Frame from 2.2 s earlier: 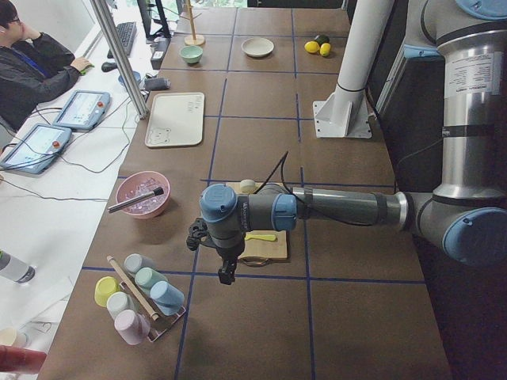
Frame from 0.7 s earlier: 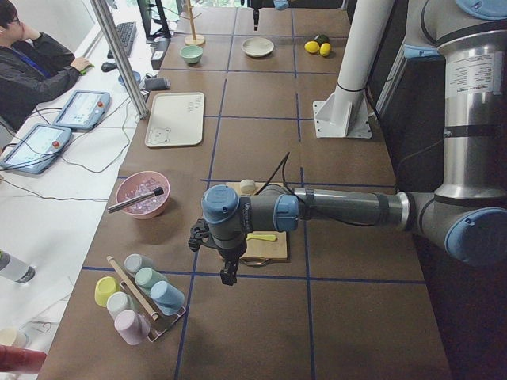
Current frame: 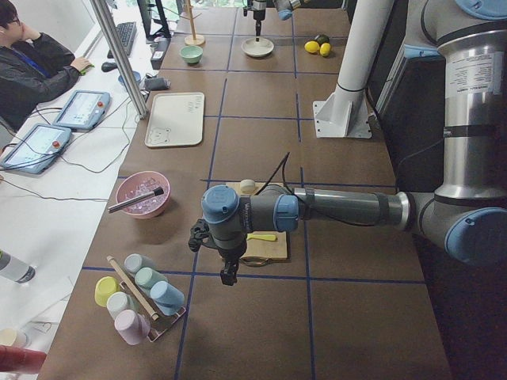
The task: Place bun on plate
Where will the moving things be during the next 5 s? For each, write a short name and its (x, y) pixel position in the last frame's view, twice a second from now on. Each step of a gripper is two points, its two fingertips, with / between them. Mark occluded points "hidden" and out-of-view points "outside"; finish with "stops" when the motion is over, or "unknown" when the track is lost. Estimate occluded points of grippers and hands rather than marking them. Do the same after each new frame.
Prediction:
round cream plate: (257, 47) (257, 49) (252, 53) (241, 63) (238, 90) (240, 111) (243, 115) stops
robot's left gripper: (234, 281)/(242, 253) (234, 281)/(242, 253) (234, 280)/(242, 253) (235, 280)/(243, 253) (235, 281)/(244, 253) (236, 281)/(244, 253) (235, 280)/(243, 253) (232, 278)/(241, 251) (217, 270)/(229, 244) (209, 263)/(223, 238) (210, 245)/(222, 221)
robot's right gripper: (258, 44)/(258, 39) (258, 45)/(258, 43) (249, 46)/(249, 46) (236, 65)/(236, 65) (237, 91)/(238, 91) (246, 105)/(246, 105) (248, 103)/(249, 98) (240, 78)/(243, 69) (241, 42)/(239, 33) (252, 12)/(248, 5) (261, 8)/(258, 0)

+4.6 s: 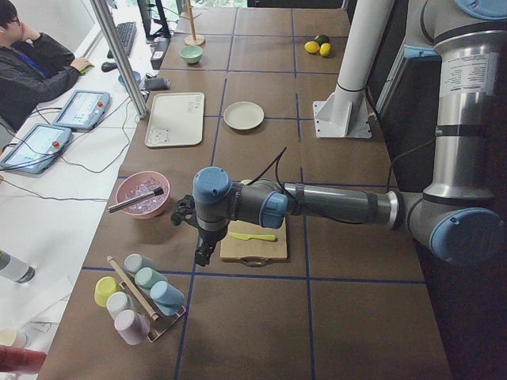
small white bun: (247, 187) (247, 187) (247, 187) (247, 187) (247, 187) (245, 178) (243, 165) (242, 132) (243, 112) stops
robot's left gripper: (207, 262)/(221, 238) (215, 233)/(224, 209) (230, 208)/(233, 188) (241, 192)/(243, 174) (248, 195)/(249, 178) (249, 192)/(249, 184) (245, 171)/(245, 169) (246, 131)/(245, 130) (243, 113)/(243, 112) (248, 116)/(248, 113) (249, 118)/(247, 107)

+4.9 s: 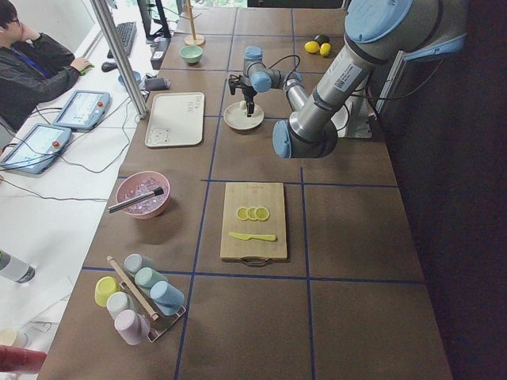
robot's left gripper: (249, 118)/(247, 108) (249, 118)/(247, 106) (247, 118)/(245, 106) (243, 121)/(244, 108) (225, 145)/(233, 130) (200, 206)/(214, 186) (222, 268)/(230, 239) (232, 284)/(239, 254) (233, 285)/(240, 255) (235, 287)/(242, 257) (236, 288)/(243, 258)

